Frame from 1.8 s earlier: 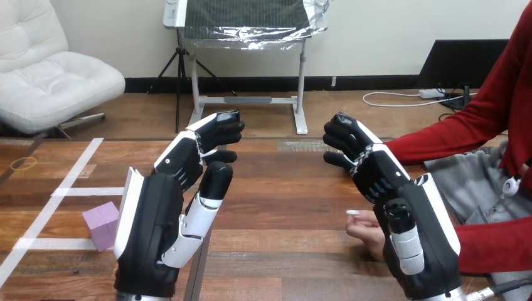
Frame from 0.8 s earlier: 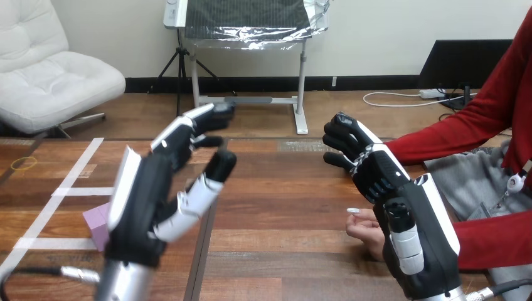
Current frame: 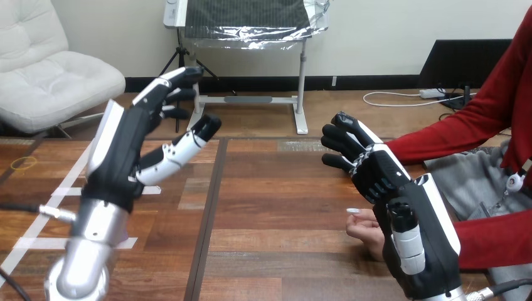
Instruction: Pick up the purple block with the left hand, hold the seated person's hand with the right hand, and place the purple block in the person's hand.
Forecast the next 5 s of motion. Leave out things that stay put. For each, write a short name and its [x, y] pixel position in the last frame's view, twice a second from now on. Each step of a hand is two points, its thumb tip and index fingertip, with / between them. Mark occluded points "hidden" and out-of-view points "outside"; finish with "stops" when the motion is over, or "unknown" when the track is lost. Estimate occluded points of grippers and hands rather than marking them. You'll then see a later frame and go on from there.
left robot hand: [216, 121]/[201, 72] [209, 111]/[192, 65] [202, 124]/[182, 82] [194, 142]/[171, 104] [180, 159]/[157, 125] [167, 176]/[141, 145] [156, 190]/[129, 159] [149, 201]/[121, 171] [149, 208]/[121, 180] [149, 215]/[121, 188] [144, 221]/[117, 191]

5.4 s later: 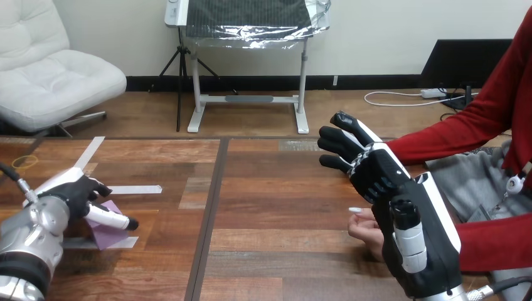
purple block: [106, 226] [103, 224] [103, 221] [103, 219] [103, 217] [107, 206] [116, 195] [133, 188] [149, 183] [159, 177] [160, 156]
left robot hand: [136, 225]/[111, 191] [121, 235]/[105, 198] [123, 231]/[107, 197] [124, 228]/[110, 196] [125, 224]/[112, 195] [130, 213]/[116, 185] [139, 204]/[125, 174] [155, 198]/[142, 164] [170, 194]/[158, 158] [182, 187]/[168, 150] [183, 168]/[166, 130]
right robot hand: [402, 200]/[335, 116] [403, 200]/[336, 115] [403, 199]/[336, 115] [402, 199]/[336, 115] [402, 199]/[336, 115] [400, 199]/[336, 115] [393, 197]/[333, 116] [383, 189]/[333, 117] [381, 174]/[347, 108] [385, 164]/[367, 97] [392, 172]/[386, 99]

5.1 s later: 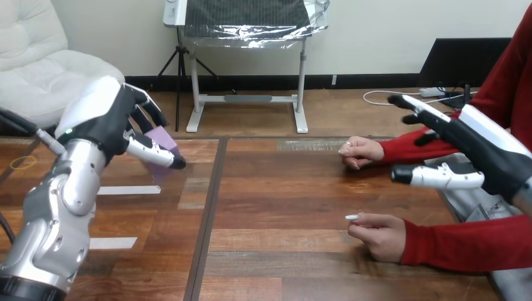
purple block: [160, 152] [168, 151] stops
left robot hand: [184, 164]/[165, 126] [191, 162]/[173, 123] [196, 162]/[178, 124] stops
right robot hand: [394, 174]/[390, 99] [402, 209]/[400, 128] [419, 235]/[410, 154] [433, 251]/[417, 173] [439, 269]/[420, 195] [441, 273]/[421, 204] [443, 277]/[423, 213] [441, 271]/[425, 213] [436, 266]/[425, 211] [428, 262]/[423, 207] [421, 259]/[422, 203]
human hand on the left: [347, 218]/[348, 230] [347, 218]/[348, 230] [346, 218]/[348, 230] [345, 218]/[347, 230] [344, 218]/[346, 229] [343, 217]/[345, 229] [343, 217]/[345, 229] [339, 218]/[342, 230] [335, 220]/[339, 231] [330, 223]/[335, 234] [327, 225]/[332, 235]

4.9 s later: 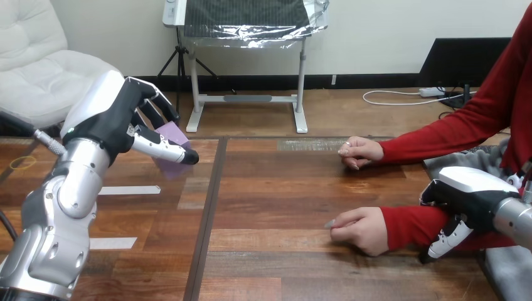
purple block: [171, 150] [171, 151] [171, 151] [171, 151] [172, 151] [178, 151] [184, 150] [193, 149] [213, 144] [233, 139] [251, 137]
left robot hand: [197, 158]/[177, 120] [196, 159]/[177, 121] [196, 159]/[177, 121] [197, 158]/[178, 121] [198, 158]/[179, 121] [203, 157]/[184, 121] [208, 157]/[189, 120] [216, 155]/[197, 118] [236, 151]/[216, 114] [256, 146]/[235, 109] [273, 145]/[253, 108]
right robot hand: [421, 259]/[422, 204] [420, 257]/[420, 202] [416, 254]/[417, 199] [412, 249]/[414, 195] [407, 245]/[410, 191] [395, 238]/[398, 183] [383, 231]/[385, 175] [371, 224]/[373, 167] [357, 220]/[361, 162] [344, 215]/[349, 157] [336, 214]/[342, 154]
human hand on the left: [327, 225]/[332, 235] [326, 224]/[331, 234] [323, 218]/[327, 230] [318, 210]/[320, 223] [313, 201]/[313, 217] [301, 187]/[294, 212] [289, 172]/[275, 207] [279, 158]/[257, 201] [272, 144]/[243, 191] [265, 130]/[230, 181] [263, 120]/[234, 166]

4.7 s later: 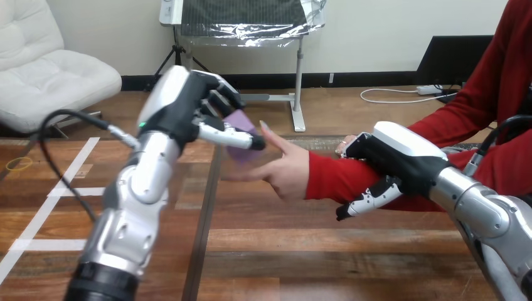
purple block: [241, 137] [257, 136] [259, 137] [263, 137] [266, 137] [274, 143] [274, 146] [273, 158] [293, 188] [325, 205] [342, 203]
left robot hand: [263, 144]/[243, 107] [279, 146]/[259, 109] [281, 146]/[262, 110] [284, 146]/[264, 109] [287, 145]/[267, 109] [291, 148]/[276, 115] [308, 136]/[290, 102] [300, 109]/[279, 93] [290, 93]/[275, 89] [285, 93]/[274, 91] [270, 96]/[271, 88]
right robot hand: [338, 214]/[344, 155] [334, 214]/[340, 154] [332, 215]/[338, 155] [335, 216]/[340, 157] [337, 216]/[342, 158] [335, 220]/[342, 161] [318, 210]/[331, 155] [317, 193]/[309, 151] [325, 191]/[308, 151] [335, 186]/[318, 143] [360, 164]/[337, 113]
human hand on the left: [262, 124]/[224, 177] [263, 117]/[241, 159] [267, 118]/[243, 159] [270, 117]/[246, 158] [274, 117]/[250, 157] [280, 121]/[255, 163] [279, 124]/[258, 168] [278, 135]/[260, 179] [294, 163]/[283, 210] [331, 186]/[317, 225] [350, 183]/[330, 220]

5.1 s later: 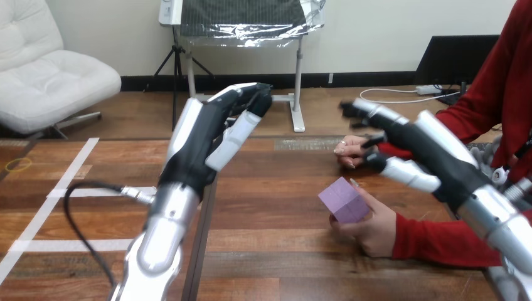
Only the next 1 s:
left robot hand: [267, 96]/[270, 87] [236, 106]/[254, 83] [172, 140]/[215, 92]
right robot hand: [366, 159]/[342, 106] [418, 151]/[366, 73] [427, 180]/[365, 90]

